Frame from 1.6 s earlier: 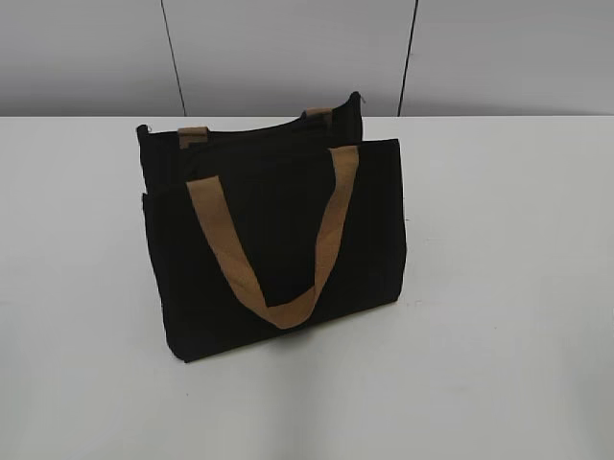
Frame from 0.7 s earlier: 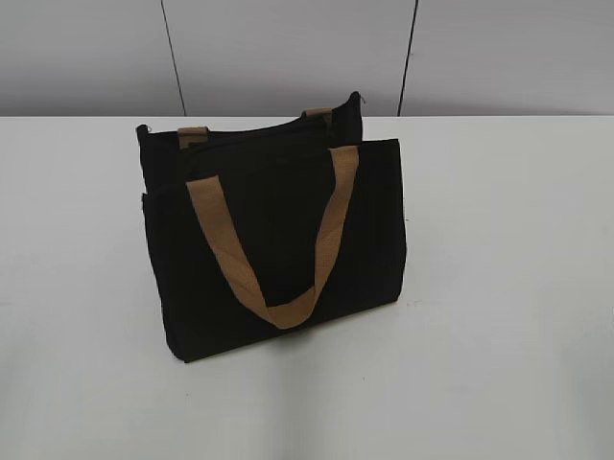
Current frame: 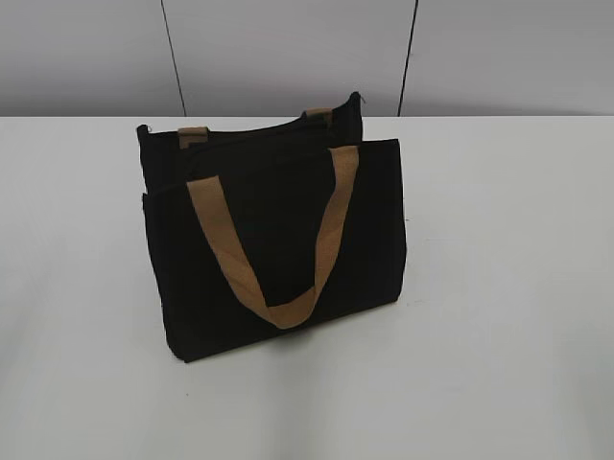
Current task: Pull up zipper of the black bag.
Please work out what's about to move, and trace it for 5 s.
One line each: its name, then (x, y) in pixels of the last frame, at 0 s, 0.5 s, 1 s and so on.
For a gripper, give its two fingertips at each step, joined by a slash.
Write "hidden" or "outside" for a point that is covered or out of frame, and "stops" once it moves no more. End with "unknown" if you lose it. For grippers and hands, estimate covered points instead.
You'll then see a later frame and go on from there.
robot's left gripper: outside outside outside/(5, 108) (119, 240)/(144, 264) (168, 248)/(185, 276) (181, 252)/(190, 269) (189, 257)/(191, 258) (134, 189)/(136, 190) (82, 120)/(84, 121) (86, 115)/(88, 116) (86, 114)/(88, 115)

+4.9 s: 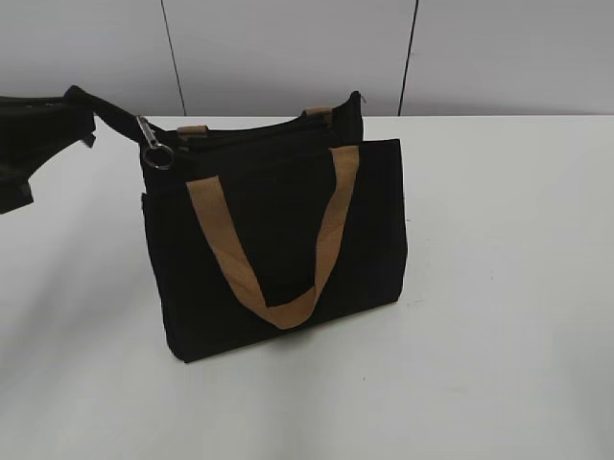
metal zipper pull with ring: (154, 145) (155, 145) (155, 145) (155, 145) (154, 144) (154, 144) (154, 146) (154, 148) (154, 151) (152, 156) (150, 161)
robot's right gripper: outside outside outside (319, 125)/(355, 93) (185, 130)/(219, 101) (152, 159)/(184, 130) (158, 155)/(177, 138) (162, 162)/(171, 154) (164, 159)/(164, 159) (167, 161)/(167, 161) (159, 178)/(168, 170)

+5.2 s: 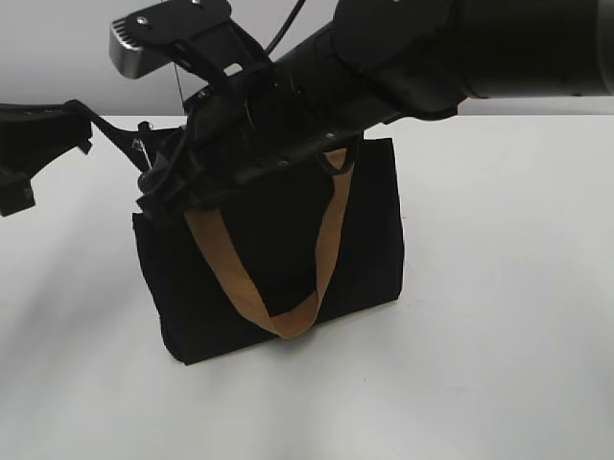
metal zipper pull with ring: (148, 165) (146, 164) (143, 167) (144, 158) (145, 150) (144, 148) (143, 148) (142, 148) (140, 148) (140, 148) (147, 140)
robot's right gripper: (153, 190)/(166, 179) (143, 199)/(166, 178) (138, 204)/(161, 182) (138, 203)/(160, 183) (157, 196)/(176, 174) (162, 186)/(181, 165) (154, 176)/(175, 157) (149, 167)/(171, 149) (131, 174)/(153, 154) (136, 177)/(157, 158) (147, 167)/(152, 163)

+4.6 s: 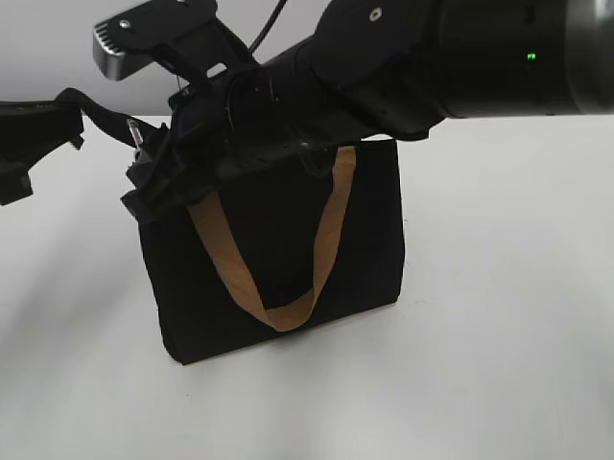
black tote bag with brown handles: (272, 231) (271, 231) (271, 230) (268, 230) (255, 228) (256, 224) (253, 226) (241, 238) stops
metal zipper pull with ring: (140, 148) (150, 137) (160, 127) (178, 119) (229, 120) (305, 106) (338, 103) (308, 133) (305, 140) stops
robot's left gripper: (74, 117)/(76, 118) (73, 119)/(75, 120) (73, 120)/(74, 121) (68, 110)/(69, 111) (41, 83)/(43, 83) (37, 83)/(39, 84) (36, 83)/(38, 84) (31, 80)/(32, 81) (7, 78)/(33, 88) outside outside
robot's right gripper: (139, 174)/(157, 159) (149, 165)/(149, 165) (145, 137)/(145, 137) (207, 129)/(207, 129) (246, 136)/(246, 136) (334, 108)/(334, 108) (365, 102)/(365, 102) (351, 105)/(367, 100) (339, 110)/(376, 99) (340, 110)/(376, 99) (351, 118)/(388, 106)

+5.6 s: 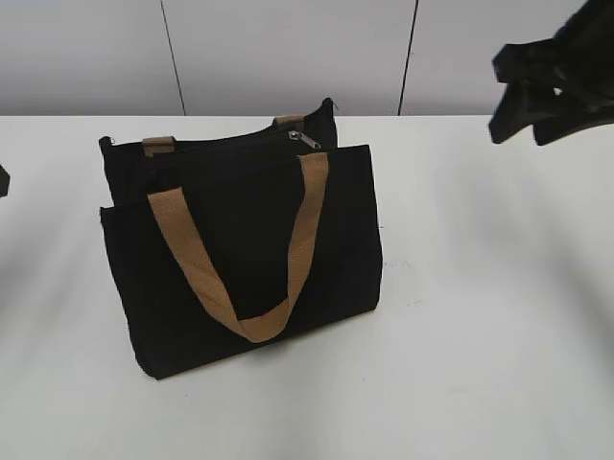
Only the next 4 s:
robot's left gripper: outside/(8, 190) outside outside outside stops
robot's right gripper: (496, 135)/(537, 137) (594, 186)/outside outside outside outside stops

